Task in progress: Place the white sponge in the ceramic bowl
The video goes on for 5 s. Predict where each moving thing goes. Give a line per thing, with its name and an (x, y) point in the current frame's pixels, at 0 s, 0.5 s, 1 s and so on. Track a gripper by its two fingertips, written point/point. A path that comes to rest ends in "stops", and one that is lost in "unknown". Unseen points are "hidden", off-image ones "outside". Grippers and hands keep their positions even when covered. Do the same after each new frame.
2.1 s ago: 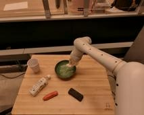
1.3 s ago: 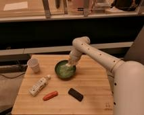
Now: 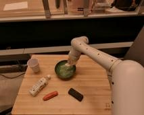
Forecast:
white sponge: (69, 64) (68, 64) (68, 64) (68, 66) (68, 69) stops
robot's right gripper: (71, 67)/(68, 64) (72, 68)/(66, 63) (72, 68)/(66, 63) (73, 69)/(65, 62) (74, 69)/(64, 60) (74, 68)/(64, 59) (74, 67)/(64, 59) stops

